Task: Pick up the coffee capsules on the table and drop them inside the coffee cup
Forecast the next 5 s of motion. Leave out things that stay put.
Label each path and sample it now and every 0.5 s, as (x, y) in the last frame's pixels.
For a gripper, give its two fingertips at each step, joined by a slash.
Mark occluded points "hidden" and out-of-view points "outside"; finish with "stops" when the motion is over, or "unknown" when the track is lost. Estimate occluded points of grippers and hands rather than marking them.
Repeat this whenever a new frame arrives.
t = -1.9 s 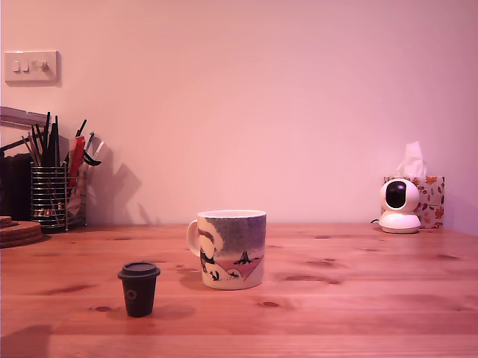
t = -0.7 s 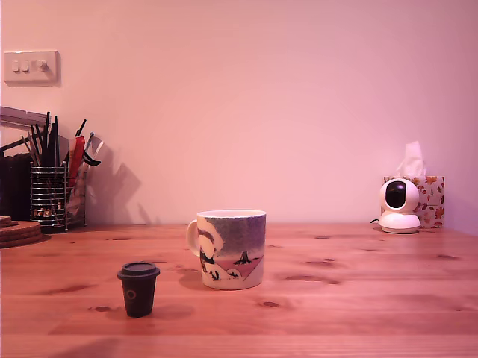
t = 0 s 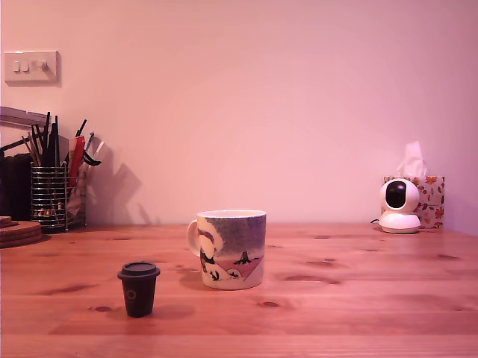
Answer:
black cup-shaped coffee capsule: (139, 289) (139, 289) (139, 289) (139, 289) (139, 289) (139, 289) (139, 289) (139, 289) (139, 289) (141, 289) (160, 228)
gripper: outside outside outside outside/(5, 225) outside/(30, 280) (44, 289)/(67, 297) (75, 289)/(99, 300) (125, 299)/(148, 314) (140, 297)/(161, 310) (142, 306)/(152, 312) (140, 308)/(150, 312)

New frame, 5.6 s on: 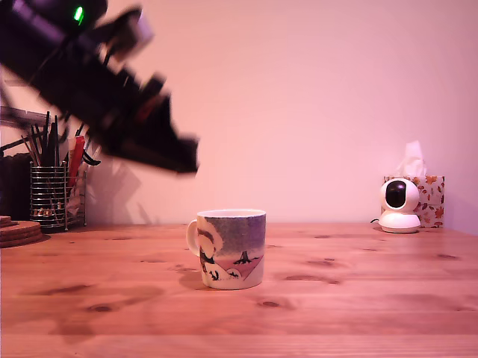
black cup-shaped coffee capsule: (183, 154) (194, 117) (211, 140) (228, 186) (230, 195) (230, 195) hidden hidden hidden hidden hidden
gripper: (186, 170)/(196, 168) (197, 134)/(208, 131) (213, 160)/(223, 155) (227, 211)/(238, 207) (230, 213)/(241, 210) (228, 214)/(239, 211) (223, 198)/(249, 189) (216, 207)/(233, 200) (228, 188)/(228, 188) (216, 146)/(216, 146) (198, 197)/(199, 196)

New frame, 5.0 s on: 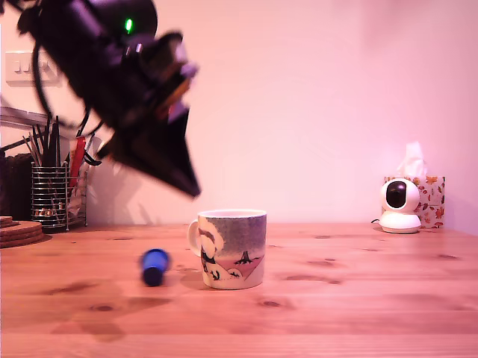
gripper: (198, 197)/(199, 196) (189, 174)/(189, 174) (157, 150)/(158, 150) (148, 140)/(148, 140) (152, 136)/(152, 135) (126, 157)/(159, 147) (122, 194)/(171, 182) (122, 220)/(171, 210) (126, 253)/(173, 243) (126, 274)/(172, 262) (129, 280)/(170, 270)

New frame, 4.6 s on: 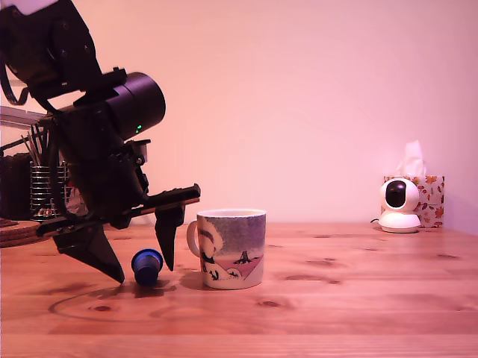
blue coffee capsule: (147, 267) (151, 267) (147, 267) (143, 269) (138, 263) (140, 226) (173, 194) (208, 173) (229, 166) (237, 178) (238, 181)
gripper: (125, 280)/(171, 269) (131, 280)/(170, 270) (132, 280)/(165, 273) (134, 281)/(157, 277) (127, 275)/(148, 274) (128, 242)/(148, 243) (164, 204)/(181, 206) (203, 184)/(219, 184) (226, 165)/(242, 163) (233, 187)/(249, 186) (235, 190)/(251, 189)

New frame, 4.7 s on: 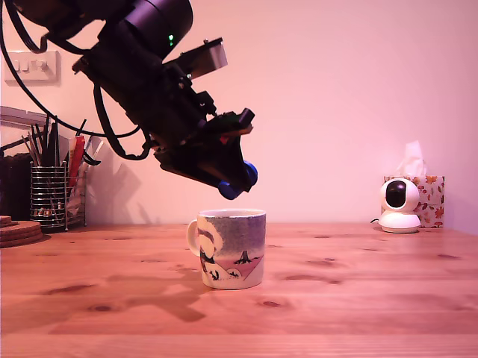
blue coffee capsule: (238, 180) (238, 181) (230, 194) (229, 196) hidden hidden hidden hidden hidden hidden hidden
gripper: (234, 189)/(250, 188) (235, 190)/(251, 190) (224, 205)/(241, 206) (224, 205)/(241, 206) (212, 209)/(244, 211) (209, 214)/(231, 216) (216, 179)/(217, 179) (188, 173)/(188, 173) (154, 173)/(154, 173) (97, 129)/(97, 129) (4, 114)/(4, 114)

